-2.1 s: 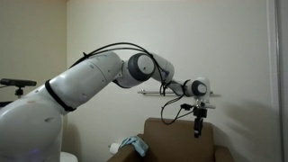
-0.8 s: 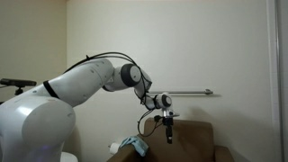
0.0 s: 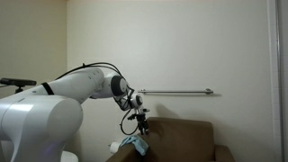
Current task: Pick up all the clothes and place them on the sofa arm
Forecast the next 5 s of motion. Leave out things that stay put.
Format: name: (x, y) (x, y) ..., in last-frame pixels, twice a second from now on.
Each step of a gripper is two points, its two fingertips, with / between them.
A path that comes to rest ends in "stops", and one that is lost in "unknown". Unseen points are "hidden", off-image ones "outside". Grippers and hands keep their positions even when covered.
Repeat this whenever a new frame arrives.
light blue cloth: (136, 144) (137, 145) (136, 144) (135, 143) (135, 143) (134, 143) (136, 142) (148, 139) (161, 133) (174, 126) (182, 120)
gripper: (147, 135)/(143, 135) (140, 137)/(134, 136) (138, 141)/(132, 139) (136, 139)/(134, 139) (135, 140)/(134, 140) (134, 139)/(133, 139) (135, 136)/(135, 136) (153, 125)/(153, 125) (161, 122)/(160, 122) (171, 113)/(171, 113) (181, 104)/(181, 104)

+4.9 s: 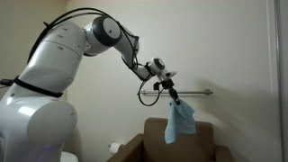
light blue cloth: (180, 120) (197, 122) (207, 131) (210, 135) (211, 136) (219, 137) (226, 140) hidden hidden hidden hidden
gripper: (179, 104)/(179, 104) (193, 104)/(193, 104) (204, 110)/(204, 110) (206, 112)/(207, 112) (207, 114)/(207, 114) (215, 114)/(215, 114) (222, 117)/(223, 117) (221, 117)/(227, 117) (218, 114)/(230, 114) (208, 117)/(215, 118) (197, 117)/(198, 117)

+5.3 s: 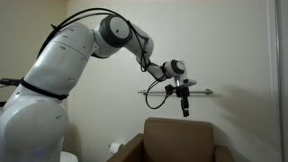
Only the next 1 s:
gripper: (188, 116)/(187, 117) (183, 116)/(177, 118) (198, 114)/(186, 114)

